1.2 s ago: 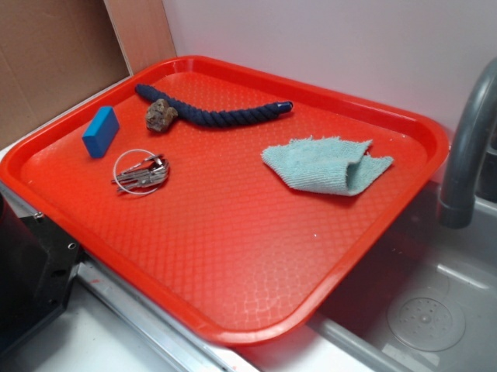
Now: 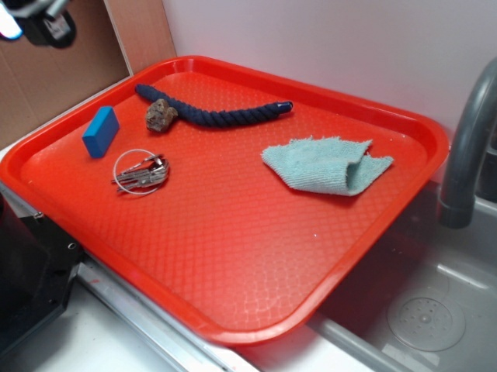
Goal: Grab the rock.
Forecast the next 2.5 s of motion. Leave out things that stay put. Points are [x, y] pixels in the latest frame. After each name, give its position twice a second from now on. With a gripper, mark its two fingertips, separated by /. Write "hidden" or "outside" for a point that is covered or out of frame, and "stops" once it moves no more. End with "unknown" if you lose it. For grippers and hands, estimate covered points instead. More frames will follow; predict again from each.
brown rock: [161, 115] [161, 115] [161, 115] [159, 114] [145, 104] [113, 81]
robot's right gripper: [18, 35]/[61, 40] [60, 63]/[104, 67] [99, 88]/[140, 96] [136, 101]/[167, 110] [150, 110]/[170, 118] [126, 84]/[145, 93]

